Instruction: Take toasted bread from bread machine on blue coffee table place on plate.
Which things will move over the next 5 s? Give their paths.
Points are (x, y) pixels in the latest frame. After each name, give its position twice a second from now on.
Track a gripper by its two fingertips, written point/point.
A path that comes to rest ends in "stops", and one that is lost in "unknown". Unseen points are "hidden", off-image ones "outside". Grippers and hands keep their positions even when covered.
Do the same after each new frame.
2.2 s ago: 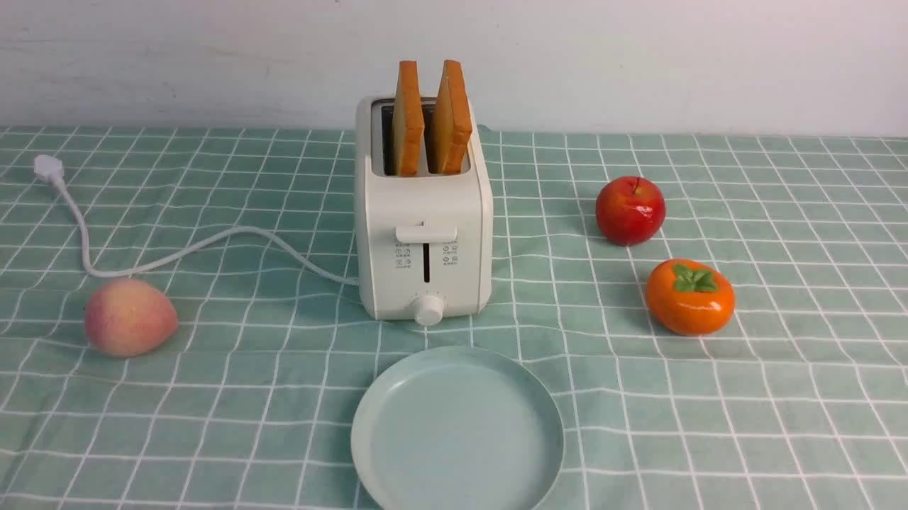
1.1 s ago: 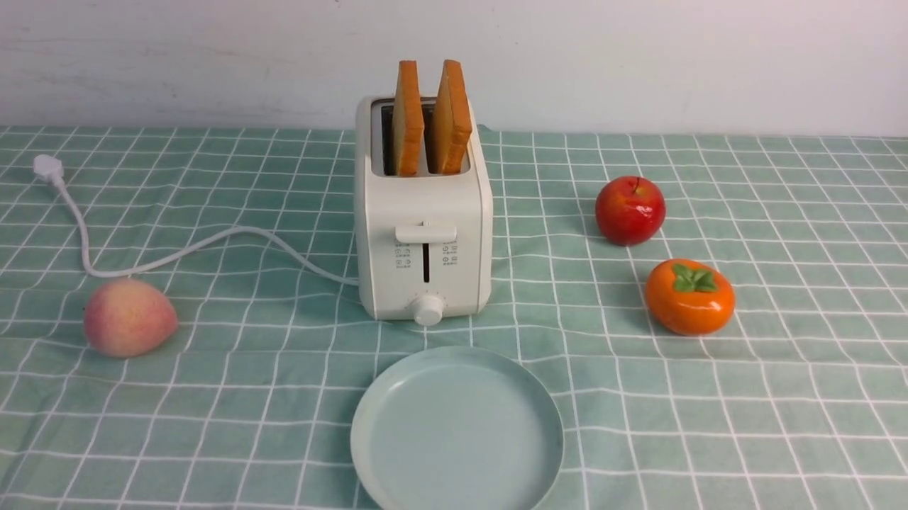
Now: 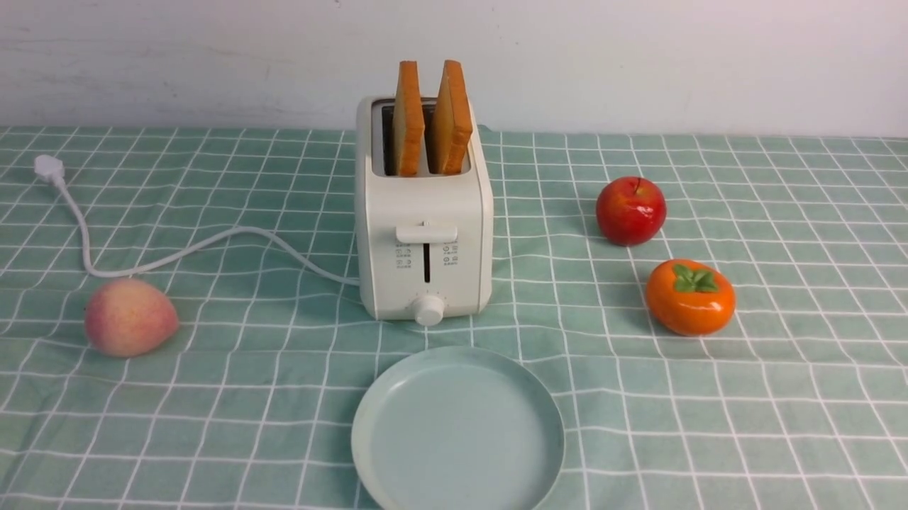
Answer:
toasted bread slice: (451, 122) (451, 122) (451, 122) (451, 122) (451, 122) (451, 122) (451, 122) (450, 121) (490, 63) (500, 114) (472, 263)
robot's right gripper: outside outside outside outside (751, 257)/(775, 262) (626, 84)/(654, 84) (460, 94)/(506, 96) (447, 127)/(480, 126) (484, 39)/(491, 40) (621, 57)/(629, 57) (516, 279)/(520, 282)

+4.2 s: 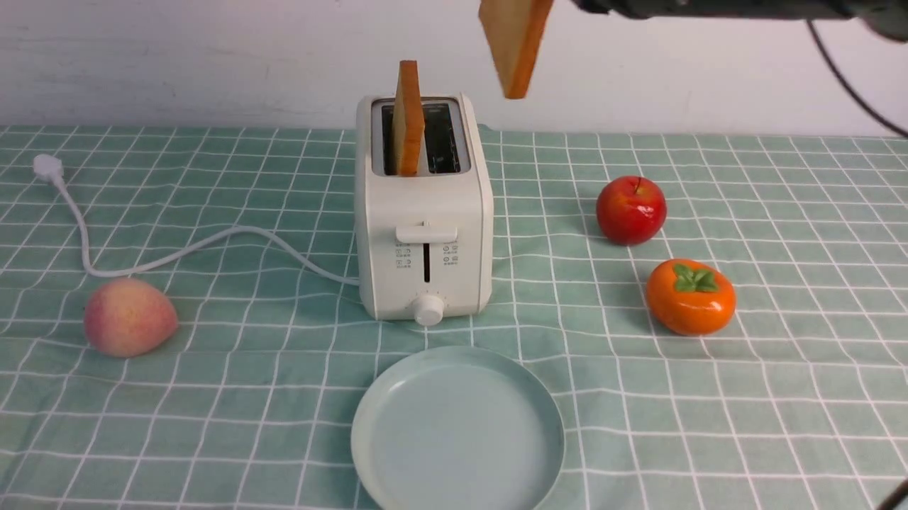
toasted bread slice: (516, 25) (489, 174) (461, 322) (461, 417) (465, 430) stops
toasted bread slice: (409, 122) (409, 122) (409, 122) (409, 122) (409, 122) (409, 122) (399, 115) (346, 94) (358, 189) (473, 375) (456, 400)
robot's left gripper: outside outside outside outside (181, 42)/(224, 29) (363, 90)/(427, 74) (398, 121)/(439, 117) outside (318, 189)/(329, 188) (462, 352)/(469, 349) (320, 376)/(376, 360)
robot's right gripper: outside (593, 193)/(600, 194) (490, 316)/(494, 319) (492, 359)/(523, 372) (613, 286)/(663, 287) (716, 264)/(775, 255) (732, 276)/(791, 262) (737, 282)/(797, 266) (737, 280)/(797, 265) (731, 277)/(791, 263) (746, 294)/(796, 283)

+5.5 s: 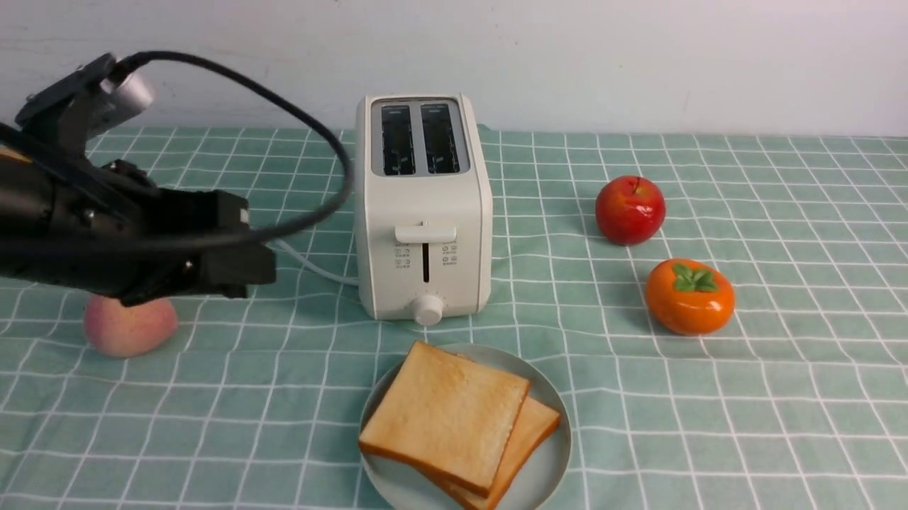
robot's left gripper: (239, 279)/(269, 270) (110, 460)/(110, 460) (19, 500)/(19, 500) (31, 496)/(31, 496) outside outside outside outside outside stops

